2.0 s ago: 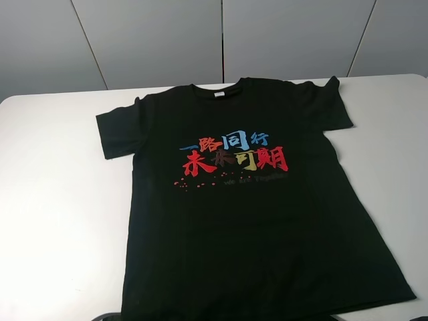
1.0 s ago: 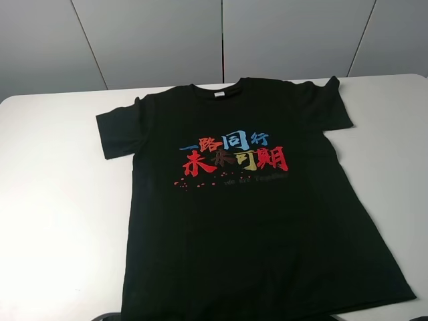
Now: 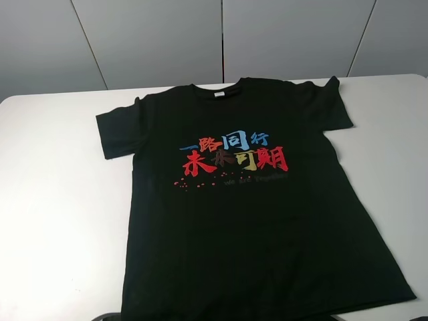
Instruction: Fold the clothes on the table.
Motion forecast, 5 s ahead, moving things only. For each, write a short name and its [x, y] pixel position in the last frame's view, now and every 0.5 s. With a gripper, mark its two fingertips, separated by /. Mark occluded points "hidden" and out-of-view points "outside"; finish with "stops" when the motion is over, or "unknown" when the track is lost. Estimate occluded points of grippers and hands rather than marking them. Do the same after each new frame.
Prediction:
left gripper: outside outside [77, 88]/[84, 79] [105, 139]/[111, 134] [133, 173]/[136, 168] [140, 184]/[143, 172] [142, 188]/[144, 168] [143, 191]/[144, 165] [143, 188]/[144, 166] [141, 183]/[142, 170] [140, 181]/[141, 175]
right gripper: outside outside [329, 72]/[322, 66] [309, 131]/[304, 127] [337, 163]/[330, 149] [340, 169]/[333, 151] [334, 168]/[328, 147] [329, 168]/[323, 144] [328, 167]/[322, 144] [327, 167]/[321, 144] [324, 168]/[319, 144]

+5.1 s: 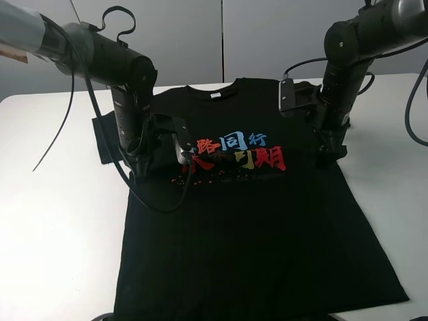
black printed T-shirt: [241, 201] [241, 201] [241, 200] [241, 196] [241, 189] [237, 170] [233, 151] [226, 145] [216, 167] [218, 154] [216, 153]
left gripper: [140, 181]/[141, 175] [140, 181]/[141, 175] [140, 181]/[141, 175] [140, 181]/[141, 175] [137, 178]/[139, 173] [126, 167]/[128, 162] [116, 156]/[118, 151] [98, 164]/[101, 159] [84, 191]/[87, 186] [107, 156]/[110, 152] [117, 153]/[122, 144]
right gripper: [323, 168]/[318, 144] [322, 170]/[318, 146] [323, 172]/[319, 150] [329, 164]/[325, 154] [332, 159]/[329, 155] [332, 155]/[329, 151] [332, 151]/[330, 146] [331, 155]/[328, 150] [316, 164]/[313, 159] [297, 145]/[295, 140] [290, 141]/[285, 134]

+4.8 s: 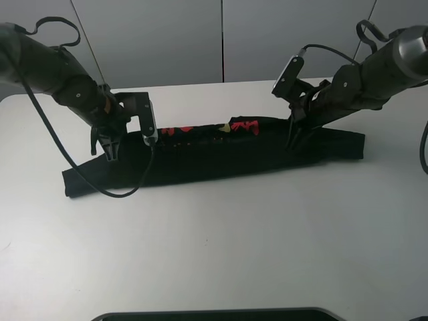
black printed T-shirt: [215, 153] [216, 152] [216, 152] [215, 152] [212, 153] [235, 150] [276, 145] [265, 147] [245, 151] [225, 154] [221, 154]
left gripper: [112, 160]/[115, 156] [123, 143]/[130, 131] [127, 133]/[132, 125] [128, 129]/[133, 123] [129, 129]/[134, 123] [130, 128]/[134, 122] [129, 128]/[134, 122] [130, 127]/[135, 121] stops
right gripper: [292, 152]/[288, 147] [289, 132]/[283, 122] [296, 139]/[291, 125] [296, 145]/[292, 128] [293, 146]/[290, 134] [311, 132]/[308, 124] [340, 109]/[338, 103] [293, 111]/[290, 103] [231, 117]/[228, 107] [169, 123]/[166, 112] [201, 140]/[197, 128]

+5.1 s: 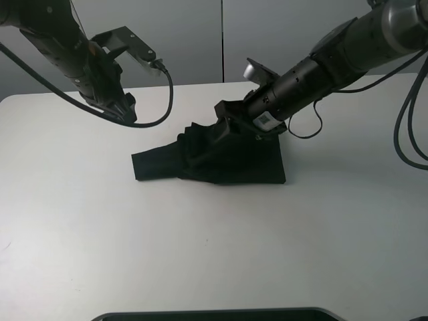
black printed T-shirt: [221, 154] [221, 154] [221, 154] [204, 157] [201, 159] stops
left gripper: [130, 124]/[135, 118] [128, 124]/[134, 118] [112, 94]/[119, 86] outside outside outside outside outside outside outside outside
right gripper: [215, 144]/[211, 132] [218, 156]/[214, 146] [178, 159]/[175, 148] [140, 169]/[138, 161] [120, 173]/[117, 164] [150, 127]/[144, 116] outside outside outside outside outside

